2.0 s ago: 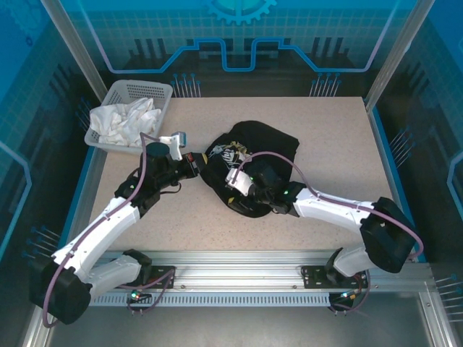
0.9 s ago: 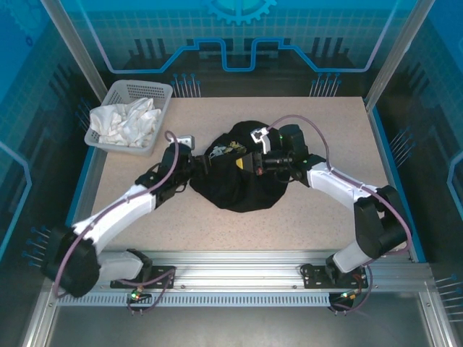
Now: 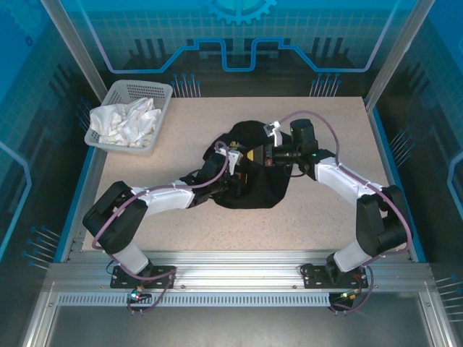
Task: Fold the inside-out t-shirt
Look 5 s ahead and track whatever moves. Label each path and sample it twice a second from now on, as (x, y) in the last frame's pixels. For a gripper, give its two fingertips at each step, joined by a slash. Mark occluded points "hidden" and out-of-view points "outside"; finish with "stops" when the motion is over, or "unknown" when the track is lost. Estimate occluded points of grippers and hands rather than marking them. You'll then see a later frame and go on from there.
robot's left gripper: (244, 176)/(244, 176) (247, 173)/(248, 173) (245, 173)/(245, 173) (226, 164)/(227, 164) (204, 171)/(217, 170) (222, 182)/(232, 185) (231, 177)/(244, 183) (236, 179)/(248, 185) (243, 176)/(243, 176) (243, 170)/(243, 170) (242, 168)/(242, 168)
robot's right gripper: (248, 155)/(249, 155) (264, 169)/(273, 165) (251, 194)/(261, 187) (255, 177)/(255, 177) (253, 177)/(253, 177) (253, 177)/(253, 177) (253, 180)/(253, 180) (254, 181)/(254, 181) (262, 174)/(262, 174) (262, 164)/(267, 161) (251, 194)/(260, 184)

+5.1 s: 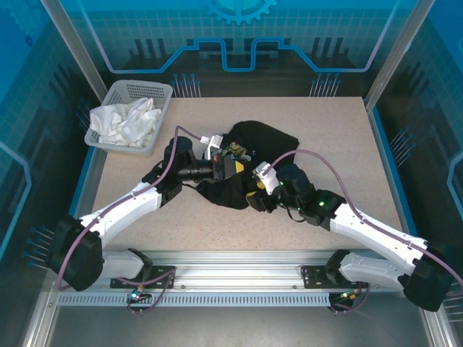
robot's left gripper: (242, 168)/(242, 168) (241, 166)/(241, 166) (232, 163)/(232, 163) (226, 168)/(231, 166) (208, 179)/(225, 180) (238, 185)/(238, 185) stops
robot's right gripper: (249, 195)/(258, 186) (253, 181)/(254, 180) (262, 174)/(262, 174) (255, 166)/(255, 166) (254, 166)/(254, 166) (265, 164)/(265, 164) (267, 168)/(269, 167) (260, 181)/(266, 174) (247, 187)/(252, 182) (248, 182)/(248, 182) (251, 182)/(251, 182)

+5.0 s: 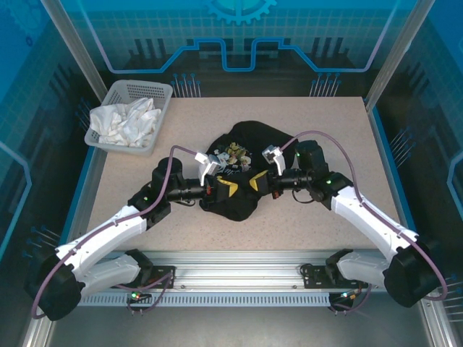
robot's left gripper: (237, 186)/(237, 186) (235, 184)/(237, 187) (236, 186)/(236, 186) (236, 186)/(236, 187) (235, 185)/(236, 185) (222, 177)/(228, 180) (215, 184)/(224, 189) (231, 189)/(240, 195) (239, 189)/(239, 190) (238, 186)/(239, 186) (235, 183)/(235, 183)
robot's right gripper: (251, 182)/(251, 182) (253, 181)/(253, 180) (246, 189)/(251, 182) (248, 192)/(249, 191) (252, 185)/(252, 185) (248, 185)/(249, 185) (247, 179)/(247, 178) (248, 177)/(248, 177) (258, 172)/(259, 172) (259, 184)/(264, 176) (247, 195)/(247, 195)

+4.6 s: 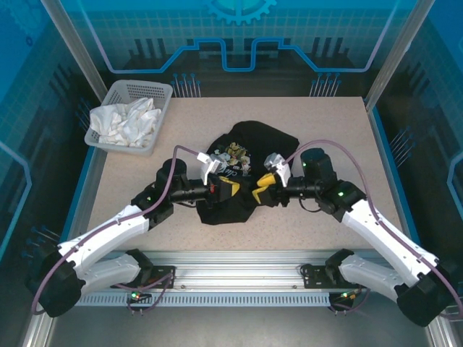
robot's left gripper: (238, 186)/(239, 186) (229, 179)/(229, 179) (186, 180)/(198, 179) (180, 197)/(195, 194) (198, 220)/(205, 217) (203, 215)/(204, 215) (207, 213)/(207, 212) (211, 229)/(215, 228) (208, 225)/(215, 223) stops
robot's right gripper: (254, 193)/(259, 184) (243, 198)/(243, 197) (210, 213)/(210, 213) (211, 215)/(214, 208) (242, 205)/(249, 202) (239, 206)/(241, 205) (255, 200)/(255, 200) (259, 215)/(265, 212) (247, 214)/(253, 208) (251, 212)/(254, 208) (255, 206)/(255, 206)

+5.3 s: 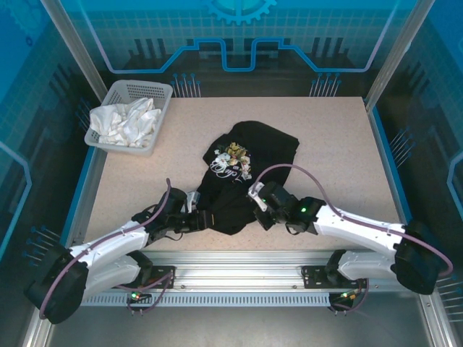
black floral t-shirt: (245, 176) (245, 176) (245, 177) (245, 177) (245, 177) (244, 175) (244, 160) (240, 167) (239, 184) stops
robot's left gripper: (205, 223)/(213, 221) (206, 224)/(217, 221) (216, 220)/(222, 218) (217, 223)/(225, 221) (189, 183)/(204, 175) (210, 166)/(218, 162) (217, 118)/(217, 118) (244, 173)/(255, 182) (202, 188)/(218, 187) (201, 210)/(217, 207) (223, 212)/(234, 213)
robot's right gripper: (258, 209)/(259, 209) (262, 218)/(262, 218) (261, 222)/(261, 222) (267, 216)/(273, 214) (253, 160)/(267, 157) (250, 156)/(254, 155) (267, 122)/(267, 122) (299, 168)/(311, 168) (248, 185)/(264, 175) (247, 187)/(252, 182) (266, 165)/(266, 165)

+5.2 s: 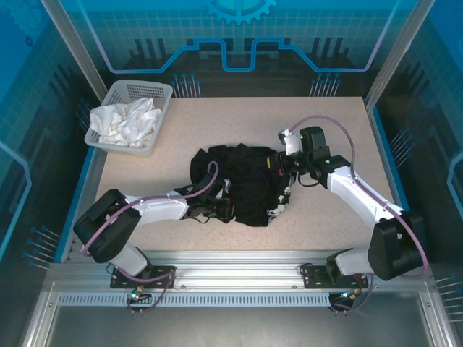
black floral t-shirt: (242, 182) (250, 174) (244, 182) (241, 187) (241, 187) (242, 187) (245, 188) (243, 190) (241, 190) stops
robot's left gripper: (230, 211)/(230, 211) (208, 178)/(208, 178) (184, 196)/(199, 196) (231, 196)/(247, 209) (237, 196)/(238, 197) (232, 171)/(233, 171) (232, 171)/(232, 171) (234, 171)/(234, 171) (230, 169)/(230, 169) (201, 161)/(211, 161) (212, 192)/(226, 193)
robot's right gripper: (269, 161)/(269, 161) (290, 151)/(290, 151) (299, 166)/(299, 166) (296, 164)/(297, 164) (297, 166)/(297, 166) (295, 162)/(295, 162) (289, 155)/(300, 153) (250, 194)/(262, 181) (250, 184)/(250, 184) (247, 183)/(247, 183) (247, 179)/(247, 178)

